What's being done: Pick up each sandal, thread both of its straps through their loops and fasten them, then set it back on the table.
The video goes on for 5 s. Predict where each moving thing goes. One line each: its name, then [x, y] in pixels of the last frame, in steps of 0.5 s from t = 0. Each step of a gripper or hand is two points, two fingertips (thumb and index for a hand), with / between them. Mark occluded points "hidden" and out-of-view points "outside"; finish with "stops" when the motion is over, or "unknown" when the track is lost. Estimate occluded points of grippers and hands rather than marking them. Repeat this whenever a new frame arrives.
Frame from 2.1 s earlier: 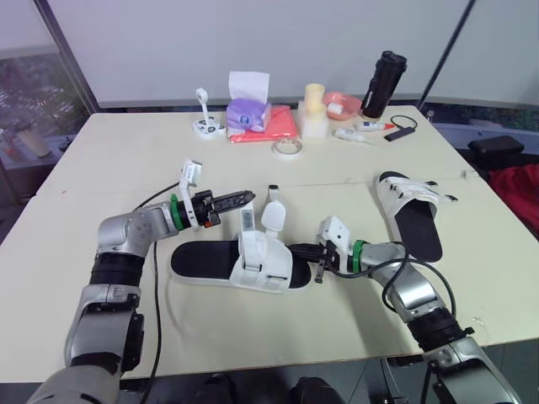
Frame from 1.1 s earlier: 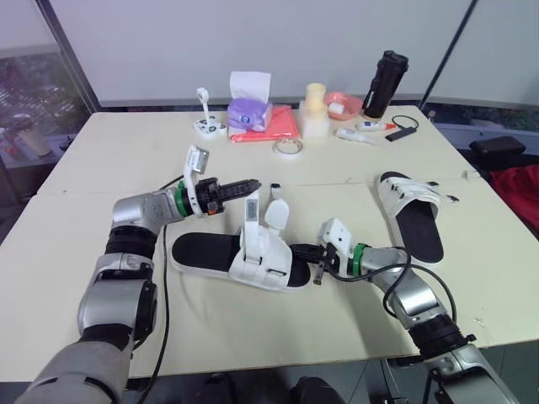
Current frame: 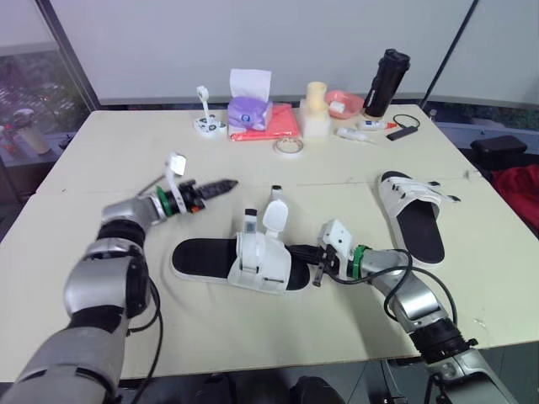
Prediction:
left gripper: [238, 182]/[236, 184] [274, 167]/[267, 174] [291, 189]/[282, 194] [295, 187]/[290, 191] [283, 214]/[285, 219] [275, 207]/[278, 220] [271, 171]/[271, 194] [268, 186]/[265, 216] [265, 199]/[269, 231] [234, 170]/[247, 201] [262, 197]/[262, 212]

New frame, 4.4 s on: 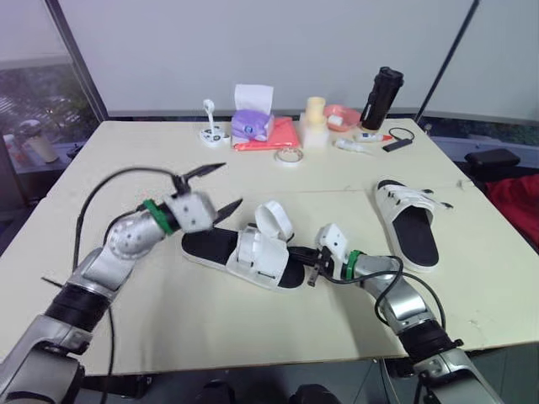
left gripper: [227, 163]/[243, 199] [255, 190]/[258, 209] [283, 217]/[273, 219] [309, 214]/[291, 215] [295, 201]/[282, 208] [284, 227]/[278, 228] [300, 243]/[291, 243] [300, 251]/[296, 251] [301, 252]/[298, 251] [294, 257]/[291, 255] [285, 255]/[282, 253]

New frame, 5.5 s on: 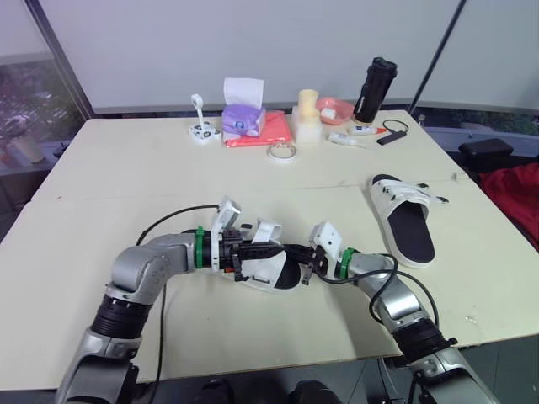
left gripper: [285, 248]/[281, 247] [271, 268]/[259, 255] [261, 276]/[255, 259] [262, 277]/[254, 257] [259, 276]/[254, 265] [268, 250]/[265, 250] [279, 229]/[275, 231] [273, 240]/[268, 242] [273, 247]/[265, 244] [275, 249]/[268, 244] [275, 249]/[271, 248]

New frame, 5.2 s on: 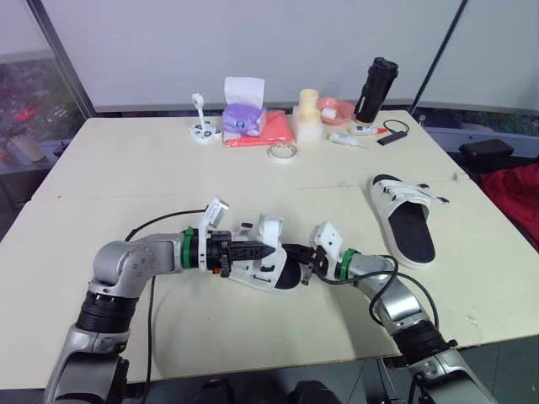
left gripper: [275, 249]/[272, 249] [272, 259]/[269, 258] [270, 265]/[266, 263] [271, 257]/[268, 255] [272, 253]/[269, 252] [272, 253]/[269, 252] [273, 253]/[269, 252] [273, 257]/[270, 256] [274, 257]/[271, 257] [274, 255]/[270, 254] [271, 260]/[268, 259]

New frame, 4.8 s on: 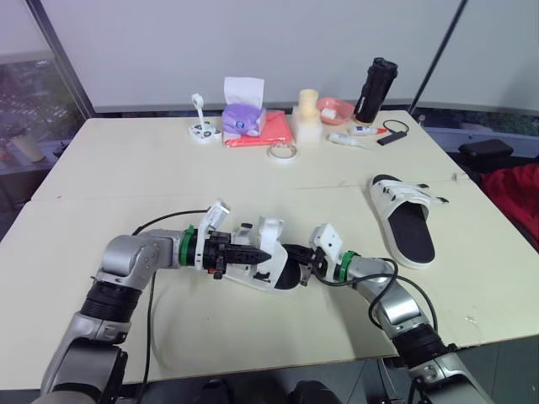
black smartphone: hidden [532, 181] [508, 185] [501, 188] [505, 190] [513, 194] [516, 199] [513, 200] [508, 201] [513, 198] [522, 190]
left gripper: [272, 257]/[269, 256] [270, 264]/[267, 263] [267, 276]/[264, 272] [261, 290]/[256, 278] [253, 307]/[246, 282] [259, 309]/[251, 282] [266, 298]/[259, 281] [264, 308]/[258, 296] [260, 324]/[256, 315] [268, 307]/[264, 302] [279, 255]/[273, 256]
hand on the left: outside outside [481, 171]/[477, 172] [484, 173]/[480, 174] [488, 177]/[485, 179] [495, 182]/[491, 184] [498, 184]/[493, 187] [486, 179]/[479, 179] [471, 173]/[462, 169] [464, 168]/[453, 161] [472, 169]/[460, 161]
hand on the right: outside [537, 187]/[525, 185] [520, 190]/[504, 191] [515, 193]/[498, 194] [519, 196]/[501, 196] [525, 200]/[507, 199] [527, 203]/[511, 205] [525, 206]/[507, 206] [523, 209]/[501, 206] [528, 207]/[504, 202] [537, 203]/[513, 194]

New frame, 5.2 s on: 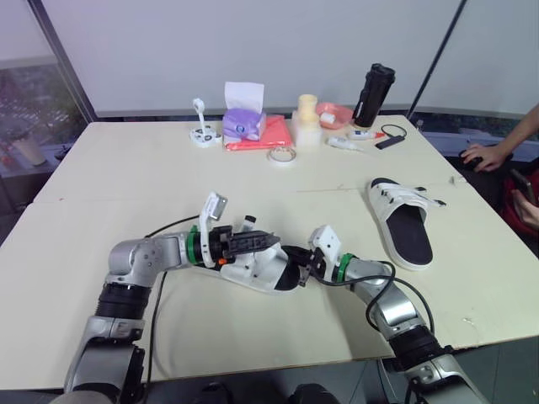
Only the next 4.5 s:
black smartphone: [523, 187] [508, 189] [493, 190] [483, 188] stops
left gripper: [280, 238]/[274, 242] [272, 246]/[260, 273] [268, 261]/[251, 297] [273, 283]/[256, 303] [279, 283]/[266, 292] [282, 263]/[275, 266] [286, 243]/[283, 241] [285, 250]/[272, 221] [288, 237]/[286, 232] [294, 231]/[291, 229]
hand on the left: [476, 170]/[464, 162] [485, 175]/[471, 176] [484, 176]/[470, 180] [470, 173]/[459, 171] [463, 171]/[453, 165] [462, 171]/[452, 164] stops
hand on the right: [537, 202]/[515, 192] [525, 199]/[503, 195] [512, 197]/[493, 198] [502, 196]/[488, 201] [500, 194]/[487, 200] stops

